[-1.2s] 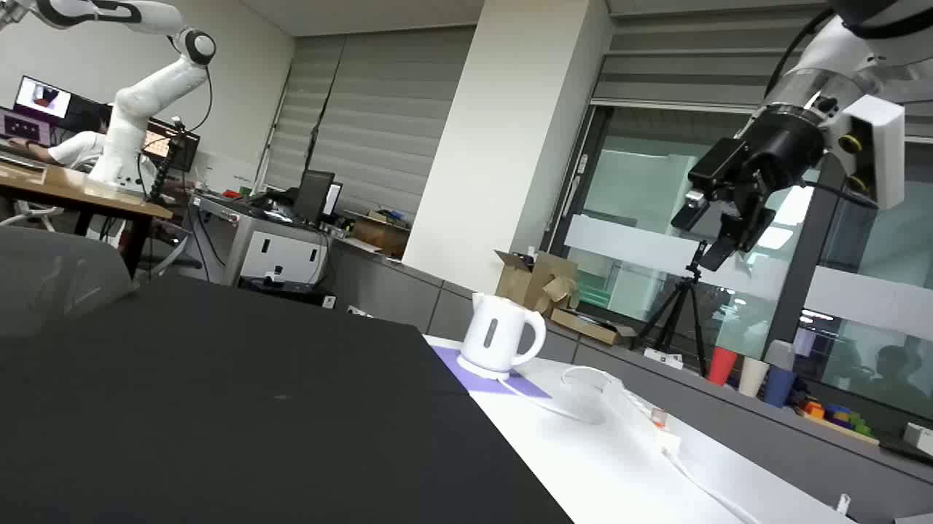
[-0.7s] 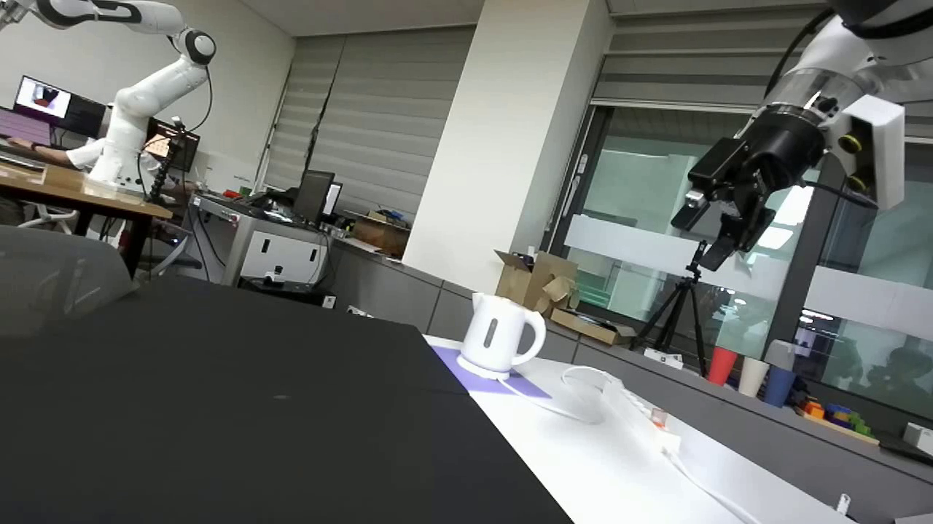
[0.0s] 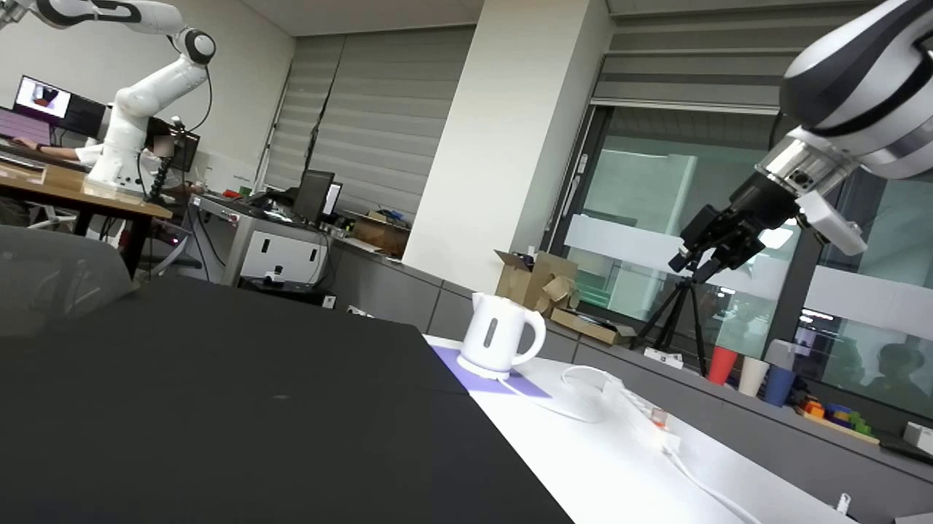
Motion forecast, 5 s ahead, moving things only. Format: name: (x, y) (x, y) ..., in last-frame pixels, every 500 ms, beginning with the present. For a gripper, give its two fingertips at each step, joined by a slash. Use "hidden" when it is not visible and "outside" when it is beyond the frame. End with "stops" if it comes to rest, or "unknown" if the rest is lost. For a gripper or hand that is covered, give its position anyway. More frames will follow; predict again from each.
gripper: (697, 278)/(675, 268) (688, 303)/(681, 301) (700, 326)/(700, 326) (712, 350)/(711, 350) (710, 354)/(709, 354) (709, 387)/(708, 387) (696, 411)/(695, 411) (673, 421)/(672, 420) (663, 423)/(663, 423) stops

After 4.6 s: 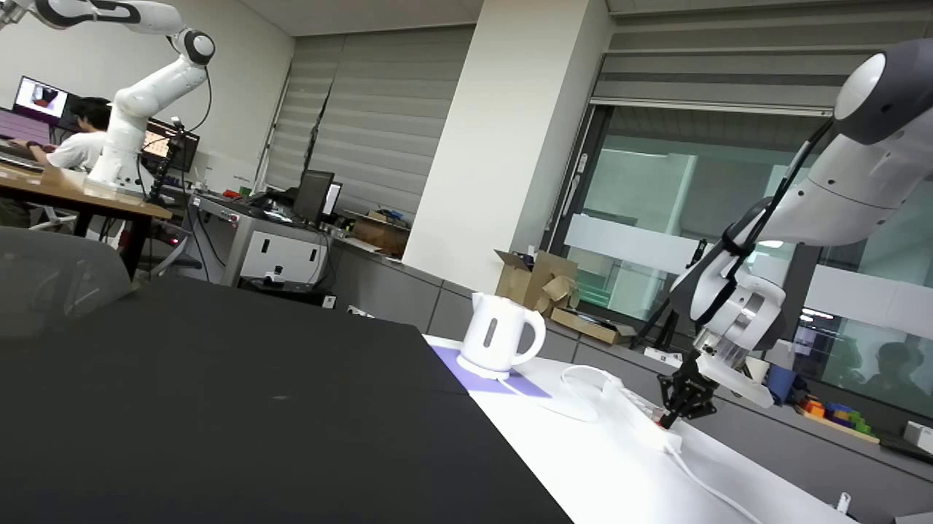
gripper: (667, 425)/(666, 425) (668, 427)/(667, 427) (664, 426)/(664, 426) (656, 424)/(655, 424) (656, 427)/(656, 427) (648, 420)/(647, 420) (654, 365)/(654, 365) (681, 340)/(680, 340) (675, 329)/(675, 329) (680, 324)/(675, 323) (691, 321)/(672, 319)

